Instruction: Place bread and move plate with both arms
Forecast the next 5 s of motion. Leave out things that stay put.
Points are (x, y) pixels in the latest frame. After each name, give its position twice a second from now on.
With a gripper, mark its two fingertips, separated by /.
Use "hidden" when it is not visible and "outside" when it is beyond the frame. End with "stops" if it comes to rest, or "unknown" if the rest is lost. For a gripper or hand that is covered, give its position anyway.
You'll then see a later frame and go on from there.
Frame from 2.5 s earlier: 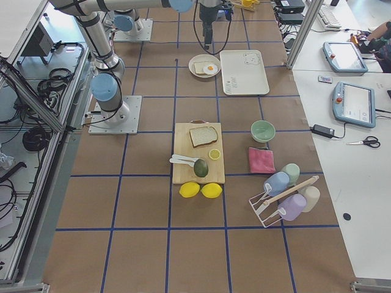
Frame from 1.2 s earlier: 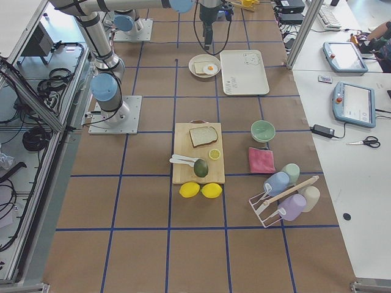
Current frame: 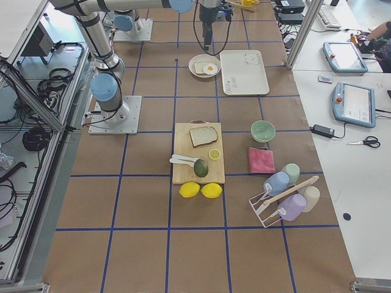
robot's right gripper: (205, 38)/(206, 50) (205, 38)/(206, 50) (206, 39)/(207, 51) (210, 51)/(209, 63) (207, 79)/(205, 92) (210, 105)/(207, 113) (210, 117)/(208, 123) (209, 122)/(207, 128) (210, 126)/(208, 132) stops

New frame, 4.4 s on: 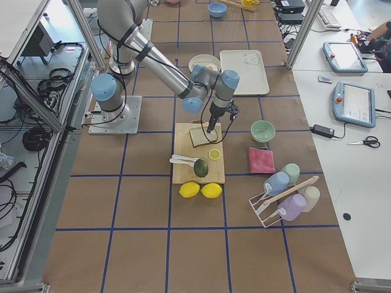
top bread slice: (203, 136) (203, 136) (203, 135) (207, 125) (210, 115) (209, 90) (207, 70) (206, 67) (205, 64) stops
robot's right gripper: (210, 126)/(208, 132) (209, 127)/(208, 132) (209, 129)/(208, 129) (211, 125)/(210, 126) (217, 109)/(217, 110) (218, 77)/(217, 78) (212, 59)/(212, 59) (210, 53)/(210, 53) (210, 53)/(210, 53) (210, 54)/(210, 54) (214, 54)/(212, 57)

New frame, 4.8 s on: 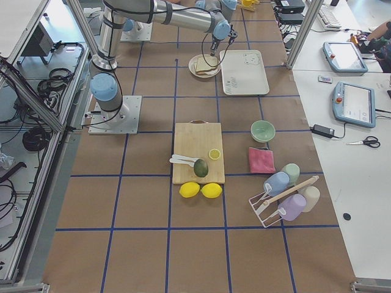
robot's left gripper: outside outside outside outside/(217, 2) (207, 14)/(210, 20) (202, 31)/(205, 38) (198, 41)/(202, 47) (197, 45)/(202, 51) (198, 49)/(203, 54) (197, 53)/(201, 57) (197, 55)/(200, 58)
robot's right gripper: (213, 55)/(212, 56) (218, 49)/(214, 56) (225, 47)/(222, 58) (219, 44)/(218, 56) (218, 40)/(217, 53) (216, 38)/(215, 50) (213, 39)/(212, 51) (211, 39)/(211, 51) (207, 40)/(207, 52) stops

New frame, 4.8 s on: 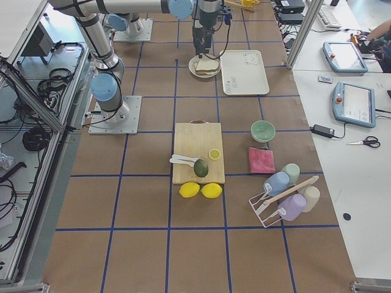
top bread slice: (207, 65) (207, 66) (207, 67) (212, 61) (218, 54) (234, 46) (241, 49) (245, 56) (249, 62) (250, 64) (250, 66)
round cream plate: (205, 66) (204, 67) (204, 67) (209, 61) (216, 56) (232, 48) (239, 50) (243, 56) (247, 62) (248, 65) (247, 66)
bottom bread slice: (204, 68) (204, 69) (204, 69) (209, 64) (215, 57) (232, 50) (239, 52) (243, 58) (246, 64) (247, 67) (247, 68)
robot's left gripper: (197, 55)/(200, 58) (197, 57)/(199, 58) (199, 56)/(200, 56) (203, 53)/(203, 53) (211, 46)/(211, 46) (226, 38)/(227, 38) (238, 41)/(239, 41) (242, 48)/(242, 48) (239, 54)/(240, 54) stops

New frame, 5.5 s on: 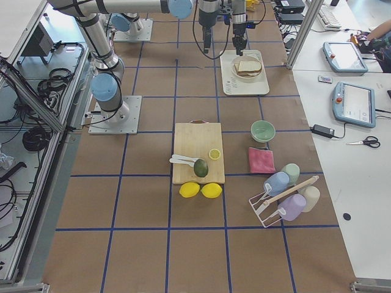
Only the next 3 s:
robot's left gripper: (238, 55)/(240, 55) (239, 44)/(242, 46) (232, 22)/(234, 26) outside/(222, 3) outside outside outside

